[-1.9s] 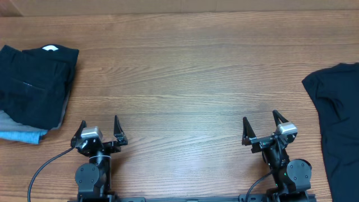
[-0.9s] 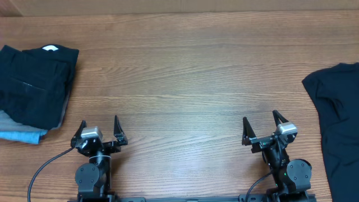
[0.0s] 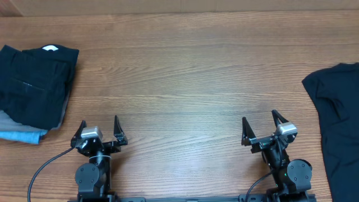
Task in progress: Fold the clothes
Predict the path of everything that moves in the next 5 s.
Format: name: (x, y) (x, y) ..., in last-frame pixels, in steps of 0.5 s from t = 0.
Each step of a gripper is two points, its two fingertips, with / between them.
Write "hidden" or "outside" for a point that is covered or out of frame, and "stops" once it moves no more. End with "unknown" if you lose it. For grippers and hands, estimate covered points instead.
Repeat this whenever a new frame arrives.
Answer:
black t-shirt: (341, 125) (341, 125) (341, 125) (341, 125) (341, 125) (341, 125) (342, 123) (337, 114) (284, 110) (231, 105) (231, 105)
robot's right gripper: (246, 116)/(273, 111) (286, 116)/(320, 115) (318, 52)/(358, 67) (335, 78)/(354, 100) (329, 86)/(342, 104) (326, 94)/(330, 106) (331, 94)/(331, 94) (309, 49)/(309, 49) (182, 46)/(182, 46) (118, 86)/(143, 80) (228, 55)/(250, 64)

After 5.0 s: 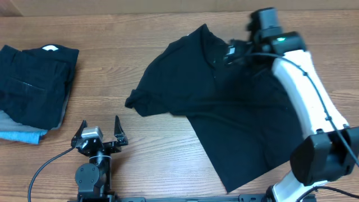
black t-shirt: (231, 105) (231, 105) (231, 105) (231, 105) (231, 104) (232, 103) (233, 99) (234, 97) stops
robot's right gripper: (228, 55)/(250, 64) (231, 77)/(251, 77) (217, 86)/(235, 82) (216, 89)/(227, 86) (223, 82)/(223, 82) (242, 41)/(242, 41) (269, 9)/(269, 9) (279, 6)/(306, 9) (273, 20)/(273, 20) (266, 39)/(266, 39) (289, 33)/(290, 33)

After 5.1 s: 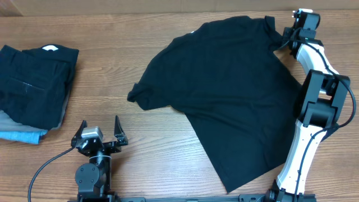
black t-shirt: (234, 96) (234, 96) (234, 96) (234, 96) (234, 96) (234, 96) (234, 96) (234, 96) (233, 95) (226, 95) (211, 94)
robot's left gripper: (85, 122)/(115, 117) (85, 122)/(115, 117) (85, 122)/(115, 117) (85, 122)/(115, 117) (85, 122)/(115, 117) (89, 117)/(120, 115) (116, 73)/(143, 77) (148, 70)/(169, 78) (148, 56)/(168, 65) (151, 63)/(152, 63) (124, 81)/(125, 81)
robot's right gripper: (297, 34)/(297, 34) (268, 19)/(268, 19) (267, 34)/(267, 34) (293, 37)/(293, 37) (292, 32)/(315, 47) (302, 70)/(323, 90) (301, 71)/(321, 91) (291, 96)/(296, 101) (289, 100)/(294, 105) (289, 104)/(295, 109) (288, 84)/(293, 89)

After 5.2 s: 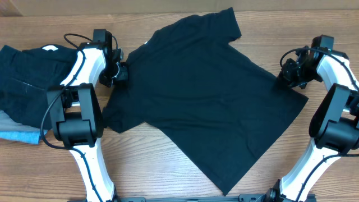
black t-shirt: (205, 94) (205, 94) (205, 91) (209, 89) (217, 88) (222, 88) (223, 88) (223, 88) (220, 88) (215, 86) (211, 86)
robot's left gripper: (123, 83)/(123, 83) (122, 83)/(128, 81) (122, 80)/(129, 79) (124, 79)/(128, 78) (138, 94)/(142, 93) (145, 106)/(164, 101) (146, 50)/(163, 50) (159, 41)/(170, 43) (159, 39)/(168, 41) (143, 46)/(143, 46) (118, 55)/(134, 54)
robot's right gripper: (280, 79)/(280, 79) (286, 96)/(294, 103) (296, 86)/(296, 86) (304, 73)/(304, 73) (308, 62)/(308, 62) (301, 45)/(321, 57) (281, 68)/(296, 84) (261, 110)/(267, 114) (266, 137)/(266, 137) (267, 137)/(267, 137) (263, 129)/(267, 133)

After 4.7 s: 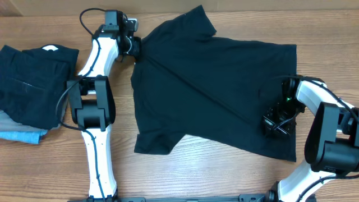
black t-shirt: (213, 86) (210, 86) (210, 86) (206, 89) (204, 91) stops
robot's left gripper: (136, 50)/(138, 50) (109, 64)/(130, 60) (142, 87)/(145, 86) (149, 130)/(149, 130) (142, 111)/(151, 111) (127, 65)/(146, 65) (158, 136)/(174, 142) (167, 159)/(180, 168) (161, 159)/(175, 166) (168, 148)/(176, 153) (148, 144)/(165, 143)
robot's right gripper: (267, 135)/(267, 136) (257, 122)/(268, 130) (258, 71)/(271, 77) (257, 69)/(271, 75) (254, 70)/(275, 78) (286, 76)/(312, 95) (270, 116)/(294, 136) (270, 114)/(293, 133) stops

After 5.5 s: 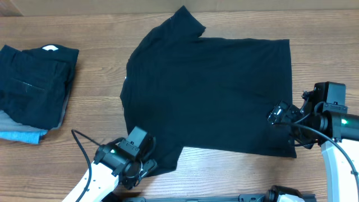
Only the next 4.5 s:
robot's left gripper: (135, 177)/(150, 164) (128, 175)/(141, 158) (130, 174)/(145, 162) (144, 174)/(144, 174) (151, 139)/(151, 139) (137, 126)/(151, 120) (151, 136)/(155, 137) (155, 152)/(166, 157) (163, 143)/(163, 143) (167, 109)/(179, 116)

